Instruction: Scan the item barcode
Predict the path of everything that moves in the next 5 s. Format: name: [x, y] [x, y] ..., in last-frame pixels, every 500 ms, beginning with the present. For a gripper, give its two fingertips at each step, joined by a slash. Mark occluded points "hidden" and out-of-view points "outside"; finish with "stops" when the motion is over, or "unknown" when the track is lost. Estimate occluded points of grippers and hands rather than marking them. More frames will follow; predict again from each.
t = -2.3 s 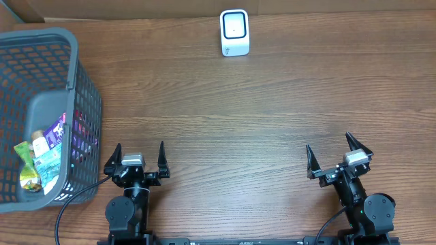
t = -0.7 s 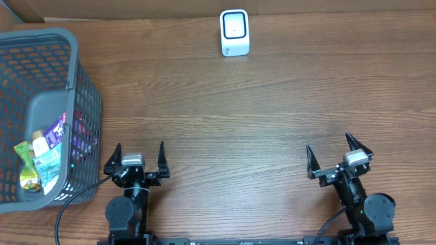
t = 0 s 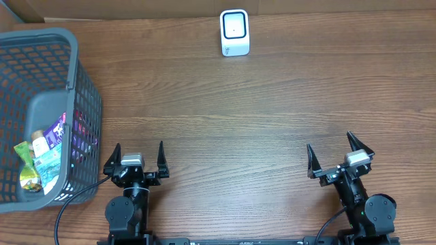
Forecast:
teal packet: [50, 167] [50, 167] [50, 167] hidden hidden hidden [50, 167] hidden hidden [28, 127] [22, 124]
purple pack: [69, 135] [69, 135] [69, 135] [69, 135] [69, 135] [69, 135] [69, 135] [69, 135] [59, 127] [41, 111] [37, 106]
robot's left gripper: [121, 145]/[157, 143] [124, 144]/[161, 144] [109, 131]/[153, 135] [98, 94]/[146, 98] [96, 92]/[137, 84] [11, 164]/[25, 122] [29, 162]/[39, 131] [60, 172]/[68, 145] [64, 159]/[65, 158] [19, 122]/[19, 121] [15, 124]/[15, 123]
robot's right gripper: [309, 145]/[346, 133] [306, 147]/[341, 134] [317, 144]/[357, 125] [319, 120]/[360, 103] [307, 106]/[344, 95] [301, 106]/[337, 98] [298, 105]/[333, 98] stops

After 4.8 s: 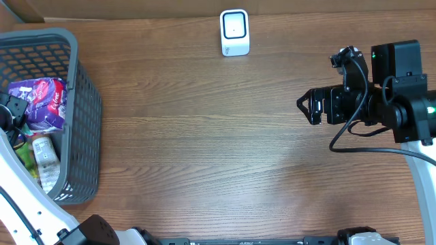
teal packet: [22, 122] [27, 129] [45, 142] [52, 148] [52, 148] [52, 148] [51, 147] [49, 144] [49, 144] [37, 131] [44, 99]
purple pack: [37, 105] [43, 111] [62, 126] [69, 133] [69, 133] [69, 133] [68, 133] [67, 133] [69, 137] stops
robot's left gripper: [15, 122]/[16, 121] [15, 125]/[16, 124] [34, 138]/[35, 137] [60, 153]/[61, 150] [61, 154]/[62, 152] [58, 152]/[59, 151] [57, 151]/[57, 150] [47, 143]/[48, 142] [45, 145]/[49, 140] [48, 143]/[48, 142] [26, 86]/[26, 86]

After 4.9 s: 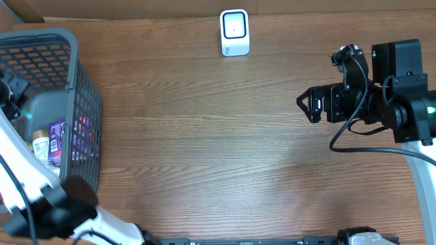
teal packet: [16, 106] [154, 69] [228, 120] [233, 126] [238, 131] [240, 135] stops
purple pack: [70, 140] [70, 140] [70, 140] [70, 140] [70, 140] [70, 140] [70, 140] [70, 140] [51, 125] [64, 94] [156, 98]
robot's left gripper: [20, 106]/[20, 105] [158, 71]/[158, 71] [228, 123]/[229, 123] [221, 115]/[240, 122] [108, 61]/[132, 50] [18, 137]/[37, 105] [57, 162]/[70, 136] [71, 162]/[79, 144] [64, 145]/[64, 145] [32, 107]/[33, 107] [154, 102]/[155, 102]

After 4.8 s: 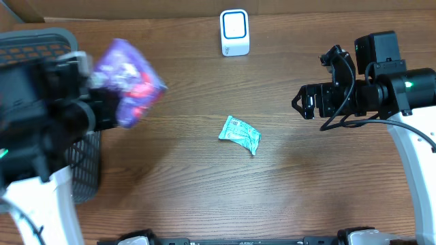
purple pack: [128, 83] [198, 120] [206, 132] stops
white tube with gold cap: hidden [46, 163] [46, 163] [46, 163] [46, 163] [46, 163] [46, 163] [48, 162] [35, 133] [71, 96] [166, 111]
robot's left gripper: [111, 99]/[111, 99] [186, 124]/[186, 124] [189, 120]/[204, 123] [67, 96]/[92, 85] [14, 172]/[28, 145] [37, 172]/[54, 142] [33, 178]/[53, 153] [51, 171]/[55, 167] [59, 147]/[59, 147] [58, 79]/[58, 79] [165, 113]/[165, 113]

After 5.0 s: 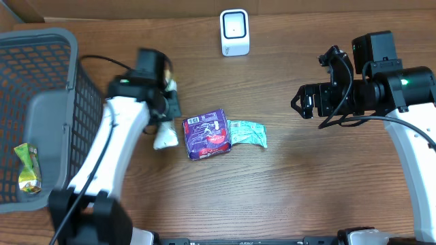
teal packet: [247, 133] [251, 132] [264, 130] [270, 129] stops
purple pack: [207, 134] [212, 134] [224, 133] [229, 133] stops
white tube with gold cap: [166, 111] [186, 126] [193, 122] [197, 122] stops
robot's left gripper: [165, 113]/[165, 113] [179, 126]/[180, 126] [191, 126]/[198, 125] [167, 77]/[200, 75] [22, 109]/[60, 80] [20, 153]/[44, 122] [25, 155]/[53, 132] [7, 168]/[35, 143] [22, 166]/[31, 158] [28, 165]/[34, 160] [41, 144]/[41, 144]

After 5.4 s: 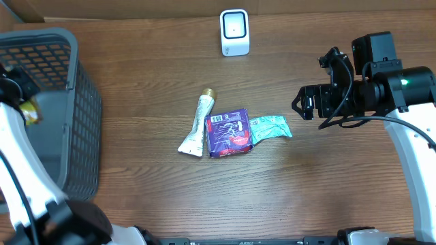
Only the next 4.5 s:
green and yellow pouch: [25, 101] [96, 106] [137, 120] [157, 131] [173, 135] stops
robot's left gripper: [18, 87]/[18, 87] [94, 75]/[95, 75] [135, 116]/[135, 116] [159, 121]/[159, 121] [167, 126]/[177, 125] [160, 87]/[174, 86] [147, 76]/[185, 74] stops
robot's right gripper: [293, 107]/[326, 103] [293, 105]/[326, 101] [293, 105]/[326, 101] [293, 104]/[326, 101] [293, 105]/[326, 101] [295, 102]/[323, 98] [292, 110]/[316, 110] [297, 116]/[321, 118] [287, 119]/[305, 123] [280, 121]/[293, 123]

